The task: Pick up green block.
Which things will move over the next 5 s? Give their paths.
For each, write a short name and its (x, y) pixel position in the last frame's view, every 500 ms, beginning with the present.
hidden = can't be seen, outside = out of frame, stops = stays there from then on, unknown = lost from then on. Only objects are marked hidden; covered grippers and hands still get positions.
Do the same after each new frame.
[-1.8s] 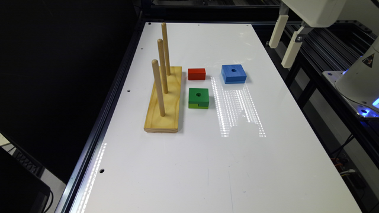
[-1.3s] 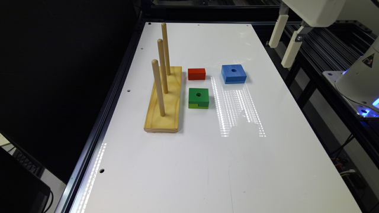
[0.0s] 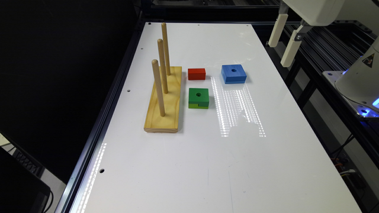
gripper: (276, 52) (276, 51) (274, 49) (268, 48) (258, 51) (252, 52) (252, 51) (251, 51) (238, 52) (228, 54) (219, 54)

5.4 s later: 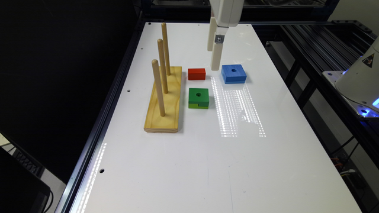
gripper: (212, 56) (209, 57) (208, 56) (207, 52) (208, 55) (208, 56) (205, 67) (205, 72) (204, 75) (204, 78) (203, 79)

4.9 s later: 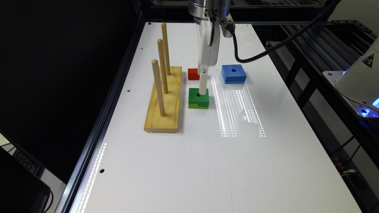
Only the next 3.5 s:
green block: (198, 98) (198, 98) (198, 98) (198, 98) (198, 96) (198, 89) (200, 77) (203, 66)
gripper: (203, 79) (202, 83) (199, 89) (200, 94) (199, 95) (199, 90) (201, 71) (202, 69)

